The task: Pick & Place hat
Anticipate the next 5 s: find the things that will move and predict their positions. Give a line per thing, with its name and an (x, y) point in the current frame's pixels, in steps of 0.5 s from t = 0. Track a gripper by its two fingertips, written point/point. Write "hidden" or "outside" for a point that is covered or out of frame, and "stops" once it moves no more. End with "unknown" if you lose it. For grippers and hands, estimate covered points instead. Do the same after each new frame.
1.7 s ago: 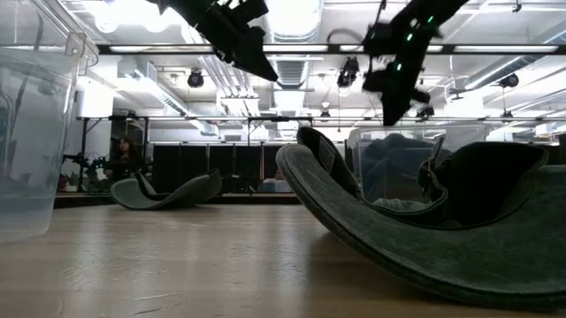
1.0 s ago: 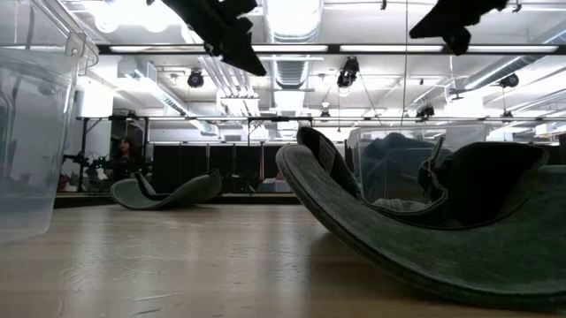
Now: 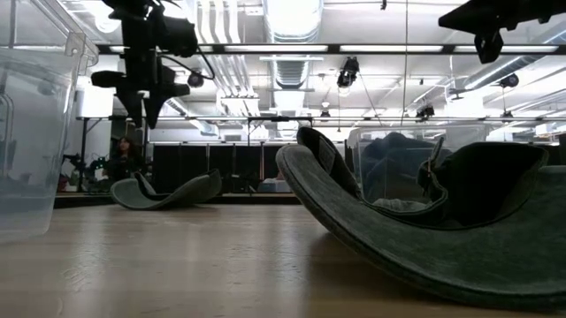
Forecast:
grey baseball cap: (168, 192) (168, 192) (168, 192) (168, 192) (170, 192) (172, 189) (180, 173) (189, 157) (199, 126) (207, 55) (223, 32)
robot's left gripper: (143, 128)/(154, 129) (121, 157)/(134, 159) (124, 174)/(138, 175) (125, 179)/(139, 178) (127, 179)/(141, 179) (128, 192)/(142, 191) (135, 193)/(148, 191) (144, 194)/(145, 194) (173, 117)/(173, 117) (178, 53)/(178, 53) (193, 29)/(193, 28)
robot's right gripper: (439, 22)/(439, 22) (435, 27)/(435, 27) (436, 26)/(436, 26) (435, 26)/(435, 26) (436, 25)/(436, 25) (436, 25)/(436, 25) (436, 25)/(436, 25) (435, 24)/(435, 24) (431, 16)/(431, 16) (402, 24)/(402, 24) (369, 20)/(369, 21)

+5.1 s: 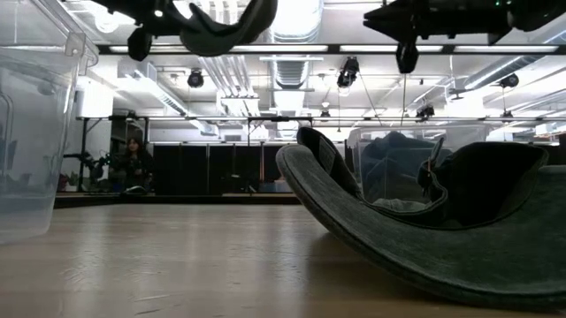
grey baseball cap: (226, 29) (249, 28) (254, 32) (246, 34) (246, 31) (254, 32) (266, 34) (274, 34) hidden hidden (290, 3)
robot's left gripper: (198, 31)/(198, 30) (226, 32)/(226, 31) (231, 30)/(231, 30) (219, 36)/(219, 35) (219, 28)/(219, 27) (228, 26)/(229, 25) (235, 17)/(236, 16) (226, 18)/(229, 13) (196, 37)/(199, 34) stops
robot's right gripper: (365, 17)/(364, 21) (337, 12)/(337, 30) (298, 16)/(300, 29) (286, 15)/(289, 28) (287, 12)/(290, 25) (286, 8)/(290, 21) (291, 25)/(291, 25) (295, 33)/(296, 33) outside outside outside

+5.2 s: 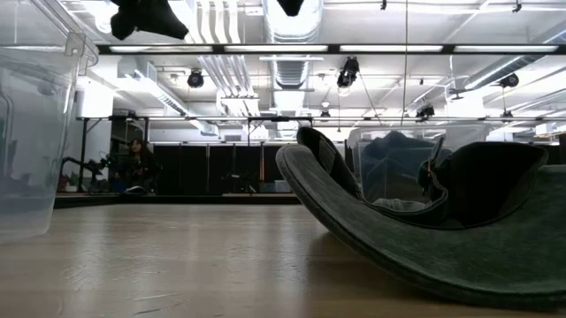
grey baseball cap: (290, 3) hidden hidden hidden hidden hidden hidden (162, 0) (167, 1) (171, 2) (176, 3)
robot's left gripper: (187, 35)/(189, 31) outside outside outside outside outside outside outside outside outside outside

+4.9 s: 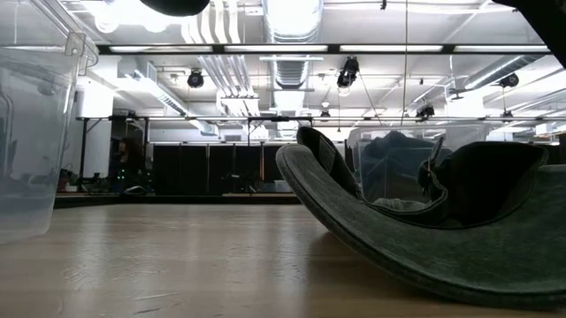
grey baseball cap: (175, 3) (181, 3) (184, 3) (183, 3) (184, 3) (186, 3) (173, 2) (169, 5) (164, 9) hidden (22, 5)

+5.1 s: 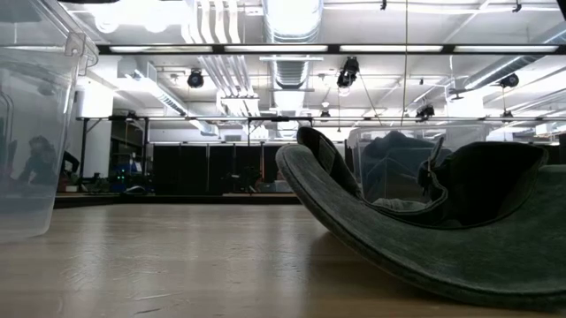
grey baseball cap: (22, 5) (73, 9) (34, 15) (10, 37) (7, 60) (8, 57) (11, 52) (10, 52) (10, 54) (10, 67) (10, 97)
clear plastic bin: (37, 115) (37, 115) (37, 115) (32, 115) (25, 115) stops

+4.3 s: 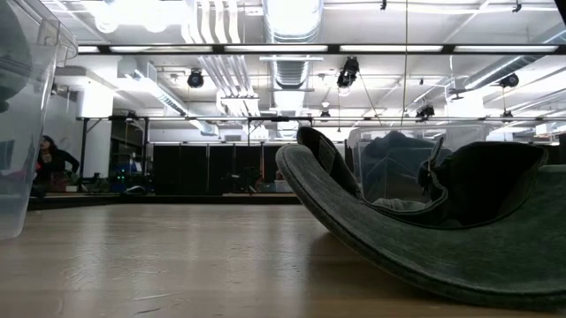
grey baseball cap: (10, 55) (10, 85) (10, 115) (11, 140) stops
dark green baseball cap: (442, 219) (442, 219) (442, 219) (442, 219) (442, 219) (442, 219) (442, 219) (443, 219) (444, 222) (428, 208) (370, 105)
robot's right gripper: outside outside outside outside outside (551, 2)/outside outside (555, 152)/outside (503, 222)/outside (496, 238)/(499, 239) (408, 110)/(409, 111)

